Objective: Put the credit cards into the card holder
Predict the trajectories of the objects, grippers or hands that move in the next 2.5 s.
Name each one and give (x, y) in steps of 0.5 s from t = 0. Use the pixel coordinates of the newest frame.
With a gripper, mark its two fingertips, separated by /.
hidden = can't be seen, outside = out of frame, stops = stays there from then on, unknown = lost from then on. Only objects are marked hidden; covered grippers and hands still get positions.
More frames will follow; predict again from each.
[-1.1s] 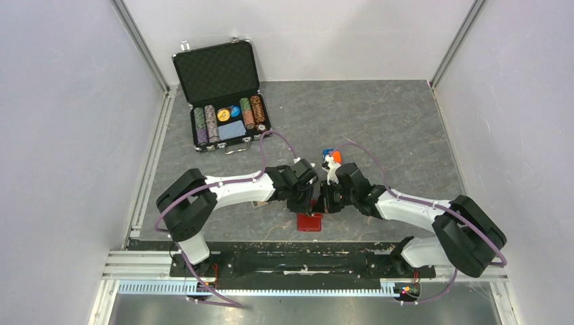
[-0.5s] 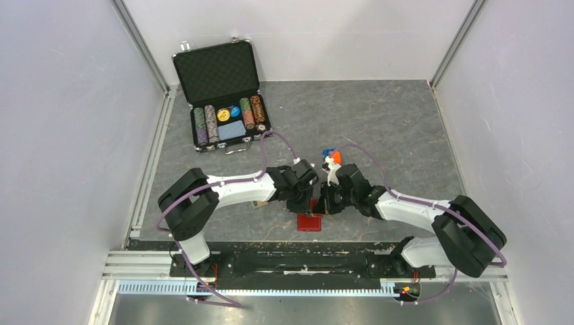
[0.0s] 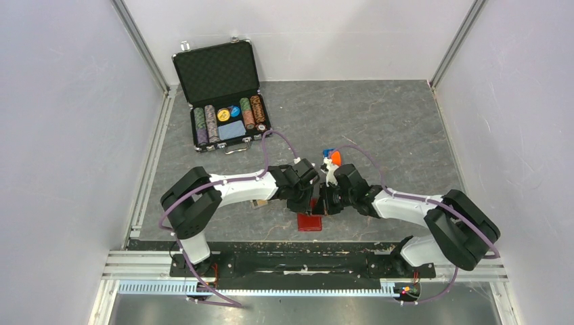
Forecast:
robot's left gripper: (309, 215)/(309, 215) (302, 214)/(316, 215) (289, 171)/(301, 164) (235, 160)/(254, 156) (219, 165)/(241, 166) (206, 157)/(229, 157)
robot's right gripper: (313, 212)/(313, 212) (312, 209)/(317, 208) (329, 181)/(348, 180) (371, 180)/(395, 182) (381, 177)/(407, 178) (384, 158)/(410, 159)

